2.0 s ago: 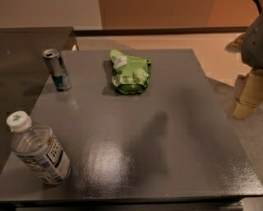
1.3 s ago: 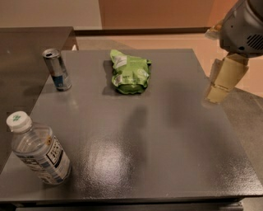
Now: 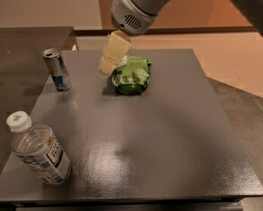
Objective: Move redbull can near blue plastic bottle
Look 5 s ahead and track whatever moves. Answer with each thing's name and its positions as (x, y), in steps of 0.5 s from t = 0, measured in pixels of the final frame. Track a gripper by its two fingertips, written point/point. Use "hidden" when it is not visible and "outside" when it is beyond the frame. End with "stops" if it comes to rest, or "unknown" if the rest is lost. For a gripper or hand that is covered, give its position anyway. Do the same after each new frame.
Red Bull can: (58, 70) (58, 70) (58, 70) (58, 70) (58, 70) (58, 70) (58, 70) (58, 70) (58, 69) (60, 69) (67, 69)
robot gripper: (101, 76)/(113, 21) (84, 77)/(98, 24) (66, 78)/(82, 28) (54, 78)/(71, 30) (51, 76)/(70, 29) (48, 75)/(68, 29) (43, 75)/(64, 30) (40, 74)/(58, 35) (47, 71)/(53, 48) (54, 69)/(53, 57) (60, 71)/(60, 58)

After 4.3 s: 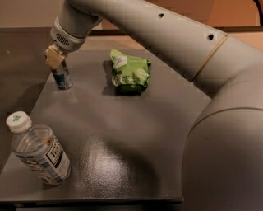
Red Bull can: (58, 68) (65, 69) (71, 70) (78, 74) (88, 87) (97, 99) (103, 105) (105, 107) (104, 109) (96, 120) (86, 129)
robot gripper: (51, 69)/(50, 57) (58, 71)/(58, 58) (65, 72)/(65, 58) (73, 77)/(73, 62) (84, 89)/(83, 73) (94, 100)/(93, 83) (101, 105)/(98, 87) (104, 107)/(99, 88) (103, 110)/(98, 90) (94, 121)/(89, 101) (84, 131)/(80, 110)

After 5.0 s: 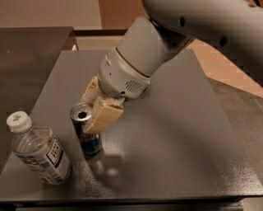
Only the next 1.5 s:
Red Bull can: (86, 129) (85, 132) (84, 134) (83, 136)
robot gripper: (84, 131)/(80, 110) (82, 135)/(78, 112) (80, 138)/(75, 115) (79, 141)/(74, 117)

